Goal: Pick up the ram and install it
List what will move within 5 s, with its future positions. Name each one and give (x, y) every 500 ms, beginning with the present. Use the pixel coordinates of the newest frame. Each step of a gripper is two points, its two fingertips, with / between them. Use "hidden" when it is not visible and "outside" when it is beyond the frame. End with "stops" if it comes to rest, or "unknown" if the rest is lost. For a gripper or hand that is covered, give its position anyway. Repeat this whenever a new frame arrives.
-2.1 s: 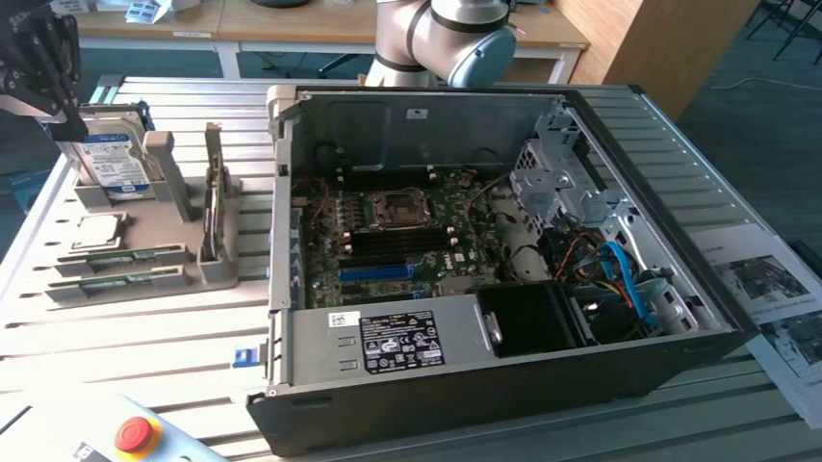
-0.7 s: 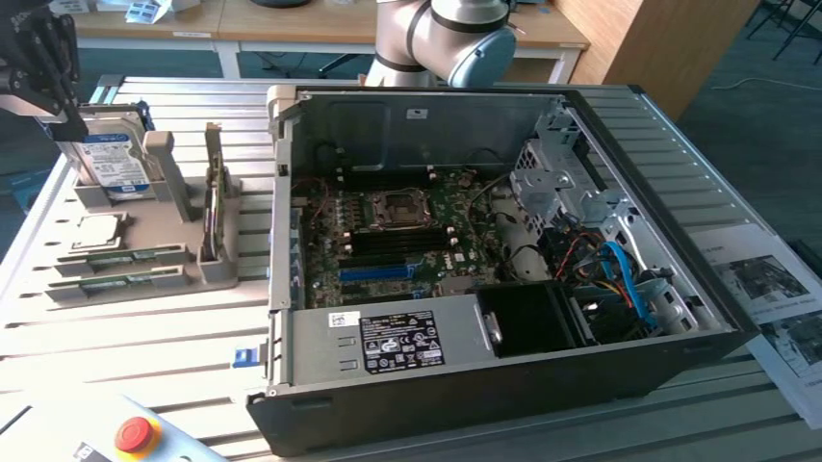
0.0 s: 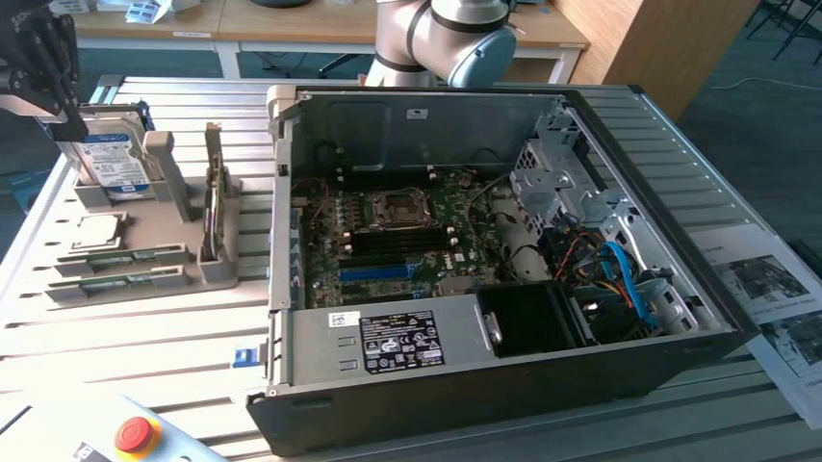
gripper: (76, 141)/(76, 141) (77, 140)/(77, 140) (78, 138)/(77, 138) (77, 138)/(77, 138) (77, 138)/(77, 138) (77, 138)/(77, 138) (78, 138)/(78, 138) (79, 140)/(79, 141) (81, 144)/(81, 144) (84, 149)/(84, 149) (88, 156)/(88, 156)

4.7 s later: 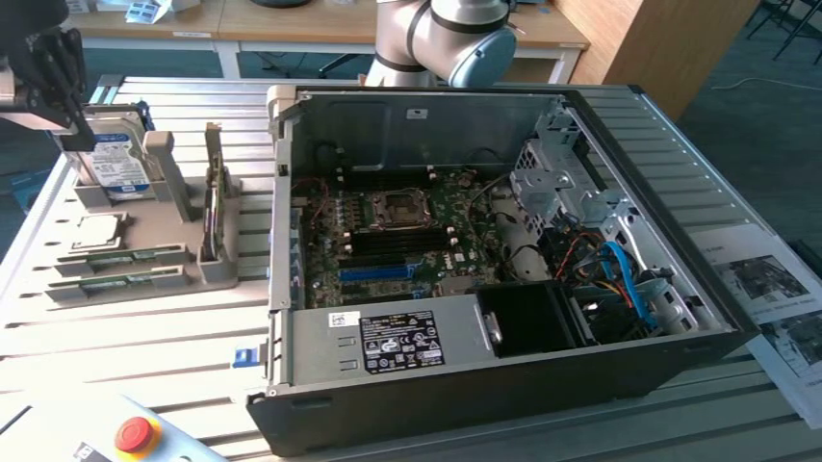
gripper: (85, 151)/(85, 151) (90, 160)/(90, 160) (93, 165)/(93, 165) (94, 166)/(93, 166) (94, 166)/(93, 166) (95, 163)/(92, 169) (95, 161)/(92, 170) stops

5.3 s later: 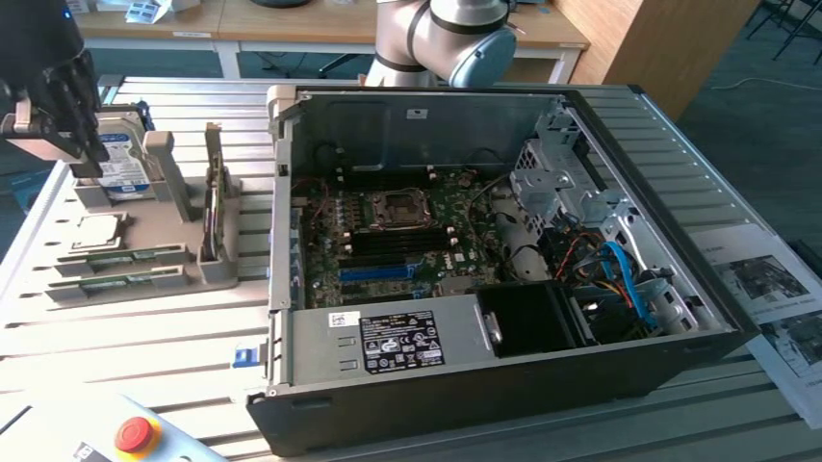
gripper: (98, 164)/(92, 178) (96, 168)/(90, 182) (94, 173)/(88, 188) (93, 176)/(87, 190) (94, 177)/(89, 192) (97, 182)/(91, 196) (100, 188)/(95, 203) (104, 194)/(99, 208) (112, 207)/(107, 222) (116, 215)/(111, 229) (119, 219)/(114, 233)

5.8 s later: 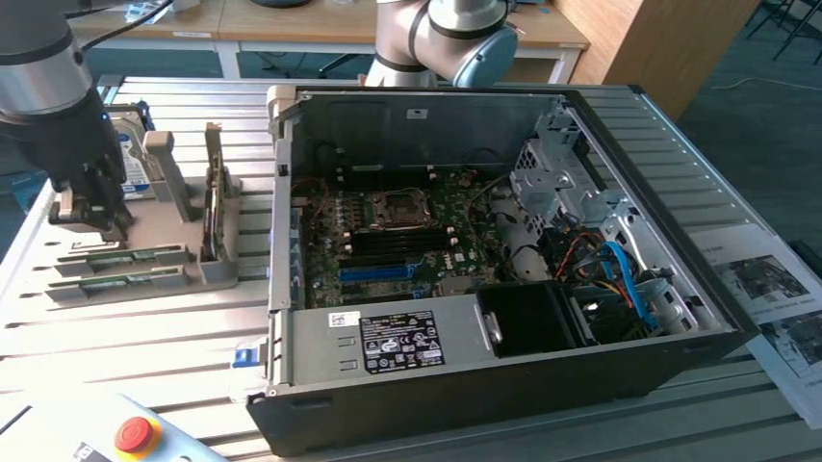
gripper: (122, 225)/(118, 240) (125, 230)/(120, 244) (127, 233)/(122, 248) (128, 236)/(124, 251) (130, 239)/(126, 253) (130, 240)/(126, 254) (130, 242)/(125, 256) (128, 246)/(124, 260) stops

